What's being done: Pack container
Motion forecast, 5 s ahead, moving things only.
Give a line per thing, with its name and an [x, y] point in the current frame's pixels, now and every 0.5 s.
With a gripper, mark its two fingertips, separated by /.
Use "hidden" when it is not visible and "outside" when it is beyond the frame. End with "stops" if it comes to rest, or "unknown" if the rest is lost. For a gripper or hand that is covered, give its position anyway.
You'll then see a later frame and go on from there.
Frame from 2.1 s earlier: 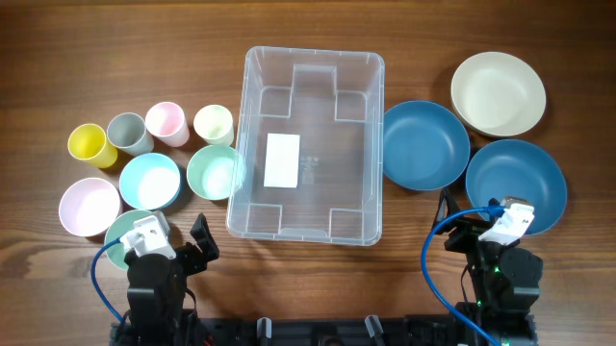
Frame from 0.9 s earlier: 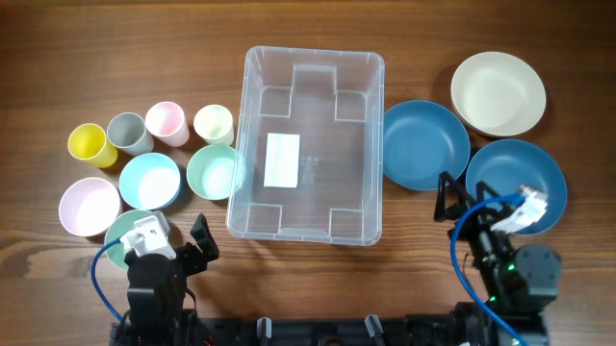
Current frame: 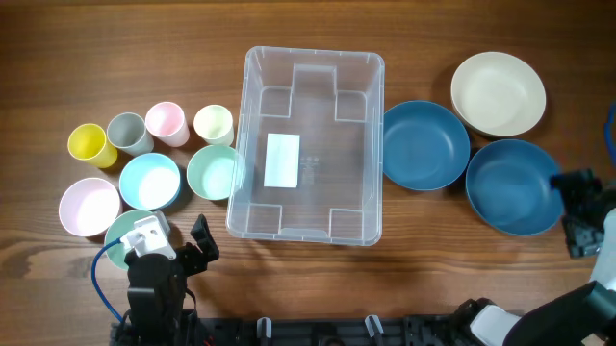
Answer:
dark blue plate: [516, 186] [516, 186] [531, 157] [546, 128] [450, 121] [326, 120] [309, 127] stops
dark blue plate: [424, 145] [424, 145] [424, 145] [424, 145] [424, 145] [424, 145] [424, 145] [422, 144] [432, 129] [432, 105] [325, 118]
right gripper: [572, 240]/[556, 180] [541, 235]/[533, 213] [554, 214]/[548, 196] [567, 193]/[562, 178] [480, 155]/[472, 146] [367, 112]/[356, 110] [434, 99]/[441, 79] [473, 127]/[478, 108] [472, 156]/[463, 150] [476, 143]/[468, 136] [380, 129]/[369, 125]

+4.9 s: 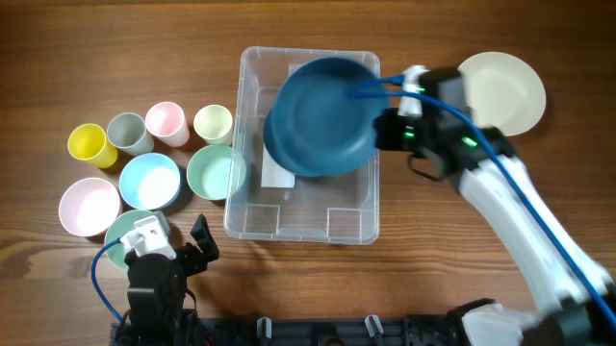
dark blue plate: [329, 115] [309, 127] [312, 129] [312, 129] [312, 129] [312, 129] [312, 129] hidden [312, 129] stops
cream plate: [498, 94] [498, 94] [498, 94] [489, 100] [480, 105] [479, 105] [434, 56] [305, 123] [310, 127] stops
right gripper: [386, 132]/[375, 128] [355, 116]/[345, 114] [478, 94]/[491, 64] [493, 111]/[496, 91] [507, 127]/[501, 117] [522, 127]/[512, 121] [492, 93]/[482, 88] [367, 118]/[356, 116] [403, 98]/[402, 82] [489, 76]/[510, 49] [513, 76]/[546, 49]

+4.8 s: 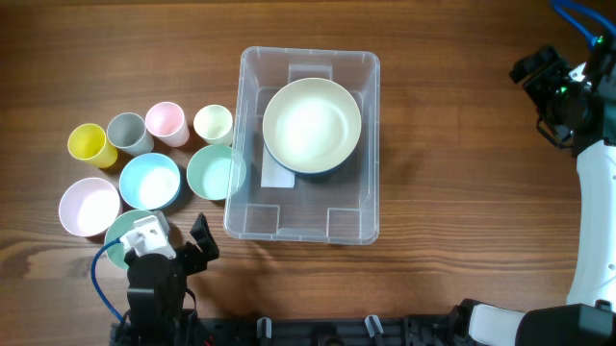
mint green bowl: [136, 240] [136, 240] [136, 240] [136, 240] [136, 240] [136, 240] [145, 240] [118, 193] [223, 155] [320, 173] [335, 202]
left gripper: [201, 215]/[160, 212] [181, 207]/[144, 190] [162, 198]/[129, 168] [150, 190]/[122, 170] [106, 254]/[108, 215] [126, 264]/[132, 239] [138, 269]/[144, 256] [104, 230]/[108, 220] [197, 175]/[204, 165] [290, 173]/[300, 165] [303, 192]/[310, 178]

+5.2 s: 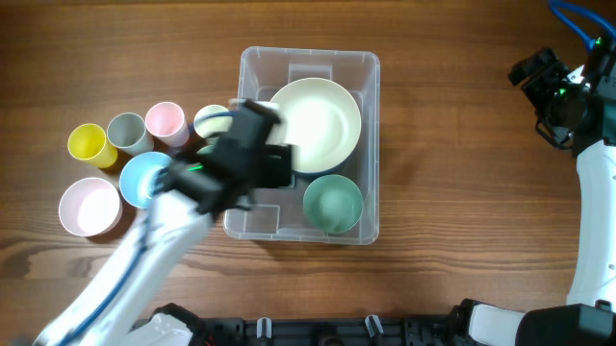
pink bowl: [90, 207] [90, 207] [93, 205] [185, 204] [277, 203] [332, 203] [331, 203] [331, 203] [331, 203] [331, 203] hidden
light blue bowl: [150, 180] [150, 180] [150, 180] [151, 179] [152, 179] [152, 179] [152, 180] [150, 184] [127, 158] [255, 184] [330, 202]
left gripper: [288, 181]/[290, 151] [67, 227]/[70, 194] [80, 235]/[87, 225] [166, 221]/[174, 212] [252, 206]/[261, 200] [258, 182]/[257, 170] [171, 172]/[163, 152] [129, 202]/[139, 194] [109, 187]/[115, 179] [231, 192]/[240, 187] [299, 199]/[306, 177]

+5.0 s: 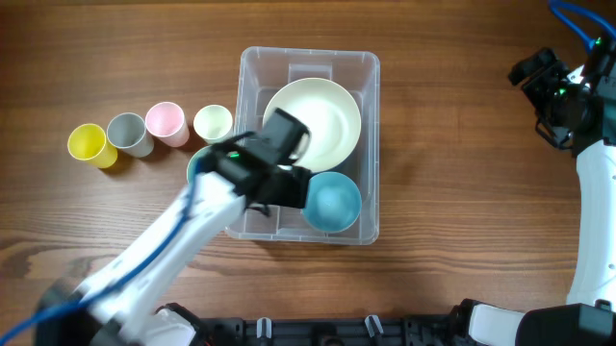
mint green bowl: [217, 172] [217, 172] [218, 183] [181, 157] [315, 180] [330, 201] stops
yellow cup: [92, 145] [92, 145] [92, 145] [92, 145] [92, 145] [92, 145] [93, 146] [93, 146] [85, 143] [89, 131] [256, 155]
left gripper: [299, 199]/[306, 177] [187, 188]/[200, 171] [193, 190]/[203, 184] [157, 179]/[165, 172] [287, 182]/[296, 178] [287, 183]/[289, 159] [212, 174]/[216, 156] [137, 165]/[144, 153] [69, 155]/[77, 147] [75, 143]/[83, 134] [241, 159]/[250, 152]

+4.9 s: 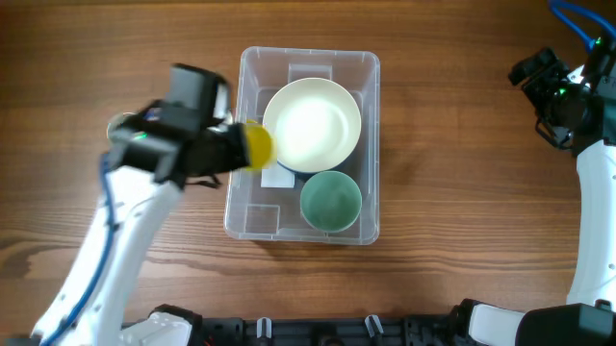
yellow cup: [250, 146] [281, 190] stops
grey cup: [130, 135] [130, 135] [130, 135] [131, 136] [139, 145] [206, 147] [280, 180] [277, 187] stops
pink cup: hidden [167, 124] [167, 124] [167, 124] [167, 124] [167, 124] [167, 124] hidden [167, 124] [155, 130] [228, 144]
left gripper: [235, 152]/[244, 145] [267, 186]/[276, 182] [163, 152]/[167, 129] [118, 142]/[124, 126] [120, 150]/[130, 144] [189, 153]/[200, 147] [265, 178]/[276, 174] [251, 159]/[251, 135] [167, 136]/[177, 118] [136, 135]/[146, 125] [205, 147]/[214, 142]

